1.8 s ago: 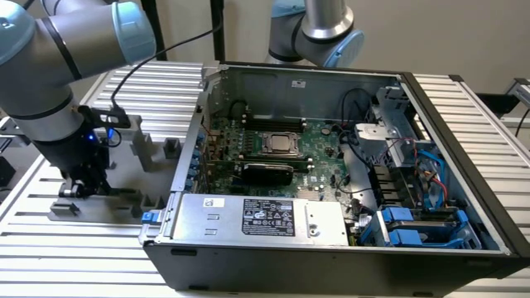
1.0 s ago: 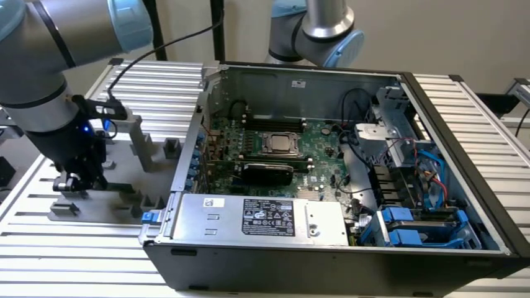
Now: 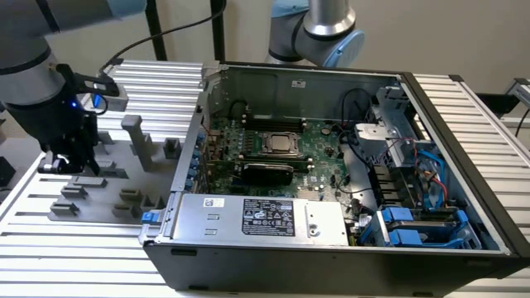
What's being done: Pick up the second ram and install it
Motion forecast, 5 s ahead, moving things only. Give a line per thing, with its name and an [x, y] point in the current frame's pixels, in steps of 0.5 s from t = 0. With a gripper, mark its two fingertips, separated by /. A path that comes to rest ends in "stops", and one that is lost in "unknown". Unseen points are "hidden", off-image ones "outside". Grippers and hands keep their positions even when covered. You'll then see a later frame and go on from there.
green RAM stick: [89, 171] [88, 164] [88, 155] [90, 145] [93, 135] [97, 124] [107, 114] [120, 107] [136, 103] [152, 102] [170, 102]
gripper: [93, 172]/[92, 174] [91, 164]/[90, 166] [90, 155]/[89, 157] [94, 146]/[93, 147] [99, 136]/[98, 137] [105, 124]/[104, 126] [116, 114]/[115, 116] [130, 107]/[129, 109] [145, 104]/[145, 106] [162, 103]/[162, 105] [179, 103]/[179, 105]

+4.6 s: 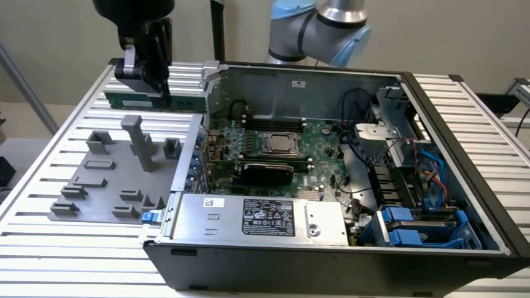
green RAM stick: [156, 102] [173, 102] [190, 102] [207, 101] [224, 101] [240, 100] [252, 100] [260, 99] [265, 98] [269, 98] [272, 99]
gripper: [166, 103]/[165, 105] [183, 103]/[182, 105] [199, 103]/[199, 105] [216, 102]/[216, 104] [233, 101]/[232, 103] [248, 101]/[248, 102] [259, 100]/[259, 102] [266, 100]/[266, 102] [270, 99]/[270, 101] [274, 98]/[274, 100] [277, 98]/[277, 100]

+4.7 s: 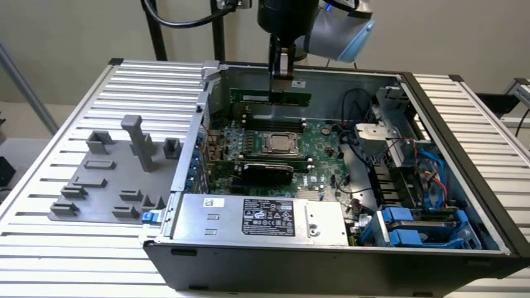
green RAM stick: [270, 98] [273, 99] [276, 101] [278, 103] [281, 108] [284, 112] [285, 113] [285, 114] [284, 115] [283, 116] [282, 120]
gripper: [275, 98]/[275, 100] [278, 99]/[278, 100] [280, 100]/[280, 102] [282, 104]/[282, 106] [286, 109]/[286, 111] [289, 113]/[289, 114] [289, 113]/[290, 115] [289, 113]/[290, 115] [289, 114]/[289, 115] [287, 117]/[288, 119] [285, 121]/[285, 122]

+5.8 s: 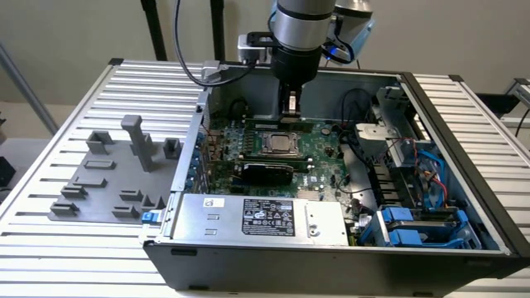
green RAM stick: [279, 126] [278, 129] [277, 133] [276, 136] [275, 140] [275, 143] [274, 146] [275, 146] [275, 147] stops
gripper: [282, 126]/[282, 128] [281, 130]/[281, 131] [279, 133]/[279, 135] [279, 137]/[279, 138] [278, 140]/[278, 141] [278, 143]/[278, 145] [277, 146]/[278, 148] [277, 146]/[278, 148] [278, 147]/[278, 148] stops

